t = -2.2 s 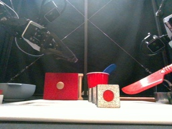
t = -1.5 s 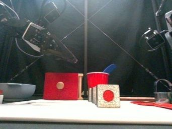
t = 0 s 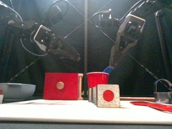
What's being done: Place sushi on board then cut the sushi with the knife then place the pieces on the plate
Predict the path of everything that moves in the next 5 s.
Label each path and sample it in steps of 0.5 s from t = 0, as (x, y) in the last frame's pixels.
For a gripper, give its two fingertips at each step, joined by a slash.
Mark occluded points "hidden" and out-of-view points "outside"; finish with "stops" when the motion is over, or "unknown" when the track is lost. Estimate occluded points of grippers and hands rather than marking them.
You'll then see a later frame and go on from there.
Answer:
sushi piece with green centre: (95, 95) (95, 95) (95, 95) (110, 85) (127, 75) (132, 79) (125, 92) (122, 95) stops
robot's left gripper: (74, 54)/(71, 51) (64, 50)/(60, 47) (59, 48)/(55, 44) (58, 50)/(54, 46) (58, 50)/(54, 47) (58, 51)/(55, 48) (58, 52)/(55, 49) (57, 53)/(54, 50) (57, 53)/(54, 50) (59, 51)/(57, 48) (59, 52)/(56, 49)
robot's right gripper: (114, 56)/(111, 63) (99, 70)/(97, 74) (96, 81)/(94, 84) (97, 82)/(96, 84) (136, 60)/(133, 65) (126, 72)/(127, 74) (121, 85)/(124, 86) (119, 86)/(123, 87) (129, 67)/(131, 70) (114, 57)/(110, 62) (101, 71)/(97, 76)

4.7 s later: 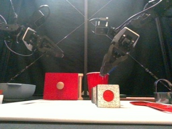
sushi piece with green centre: (100, 95) (104, 93) (108, 90) (116, 85) (136, 72) (134, 82) (133, 92) (133, 95) stops
robot's left gripper: (59, 51)/(57, 48) (58, 52)/(56, 50) (58, 53)/(55, 50) (58, 53)/(55, 50) (58, 54)/(55, 51) (57, 54)/(55, 52) (57, 55)/(54, 53) (57, 55)/(54, 53) (58, 54)/(55, 51) (59, 53)/(57, 51) (57, 55)/(55, 53)
robot's right gripper: (106, 64)/(102, 69) (101, 75)/(97, 79) (102, 83)/(98, 85) (118, 71)/(115, 74) (137, 67)/(137, 69) (132, 86)/(134, 87) (130, 88)/(133, 89) (130, 83)/(133, 84) (137, 49)/(129, 56) (110, 66)/(103, 72) (108, 76)/(101, 81)

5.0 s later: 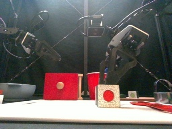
sushi piece with red centre: (104, 96) (105, 95) (133, 67) (139, 77) (144, 87) (145, 92) (146, 95) stops
robot's left gripper: (57, 55)/(55, 53) (56, 56)/(54, 54) (56, 56)/(54, 54) (56, 57)/(54, 55) (55, 58)/(53, 56) (54, 59)/(52, 57) (54, 59)/(51, 58) (56, 58)/(54, 56) (56, 58)/(54, 56) (55, 59)/(52, 57) (55, 59)/(52, 57)
robot's right gripper: (108, 76)/(101, 81) (109, 81)/(104, 84) (133, 59)/(130, 63) (143, 70)/(144, 71) (142, 82)/(146, 84) (142, 86)/(147, 87) (136, 78)/(141, 80) (135, 43)/(127, 54) (113, 57)/(104, 67) (116, 68)/(104, 77) (113, 79)/(106, 83)

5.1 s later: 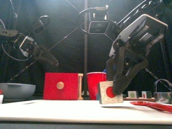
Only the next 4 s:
sushi piece with red centre: (110, 92) (133, 68) (147, 71) (154, 82) (154, 88) (154, 93) (154, 95) stops
robot's left gripper: (55, 59)/(52, 58) (54, 61)/(51, 59) (53, 61)/(50, 60) (53, 61)/(50, 59) (52, 61)/(49, 59) (51, 62)/(47, 61) (51, 62)/(48, 61) (54, 53)/(52, 50) (56, 44)/(54, 40)
robot's right gripper: (116, 78)/(109, 82) (133, 56)/(129, 61) (149, 66)/(150, 69) (152, 78)/(157, 79) (153, 84)/(158, 86) (153, 89)/(158, 90) (146, 84)/(154, 87) (133, 53)/(133, 60) (128, 25)/(119, 39)

